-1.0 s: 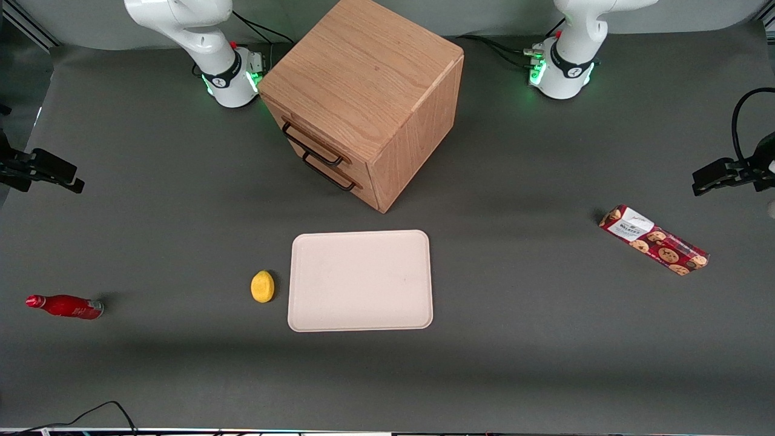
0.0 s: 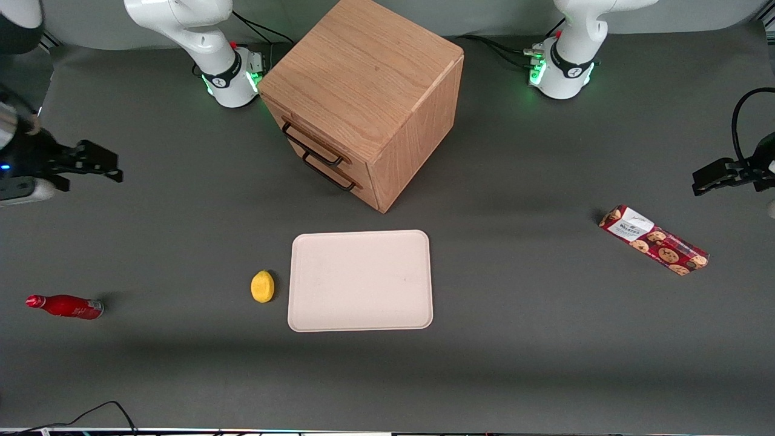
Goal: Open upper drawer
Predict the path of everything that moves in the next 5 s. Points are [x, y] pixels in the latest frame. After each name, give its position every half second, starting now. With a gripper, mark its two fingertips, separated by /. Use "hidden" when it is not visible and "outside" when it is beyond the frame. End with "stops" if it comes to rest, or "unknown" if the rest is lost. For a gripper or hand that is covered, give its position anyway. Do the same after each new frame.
wooden upper drawer with black handle: [362, 94] [362, 94] [362, 94] [362, 94] [362, 94] [362, 94] [362, 94] [362, 94] [356, 102] [348, 111] [337, 123]
gripper: [73, 187]/[122, 178] [157, 177]/[196, 149] [231, 171]/[260, 138] [269, 180]/[294, 149] [286, 180]/[310, 149] [295, 175]/[317, 145] [295, 177]/[317, 147] [296, 181]/[317, 152] [293, 187]/[315, 159] [281, 200]/[304, 172] [266, 211]/[289, 184]

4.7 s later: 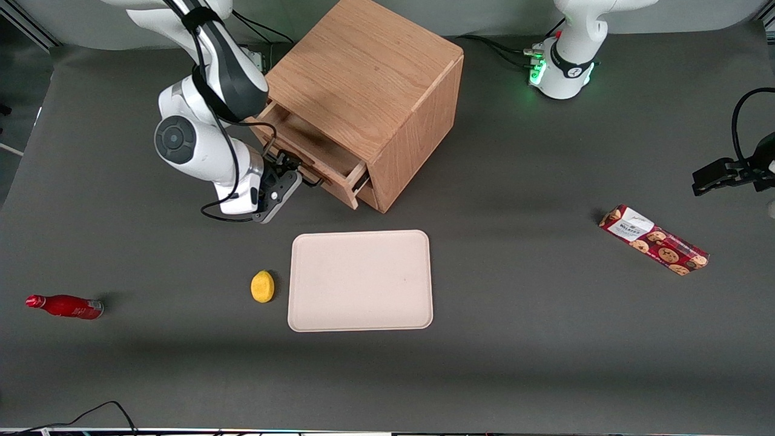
wooden upper drawer with black handle: [345, 114] [334, 127] [322, 140] [311, 153] [301, 165] [296, 171] [291, 176] stops
gripper: [277, 203]/[300, 175] [262, 215]/[285, 187] [250, 228]/[275, 200] [236, 242]/[262, 215] [222, 254]/[250, 228] [213, 261]/[241, 236] [210, 264]/[239, 238] [208, 265]/[237, 239] [192, 264]/[223, 237] [138, 241]/[178, 218] [77, 184]/[124, 176]

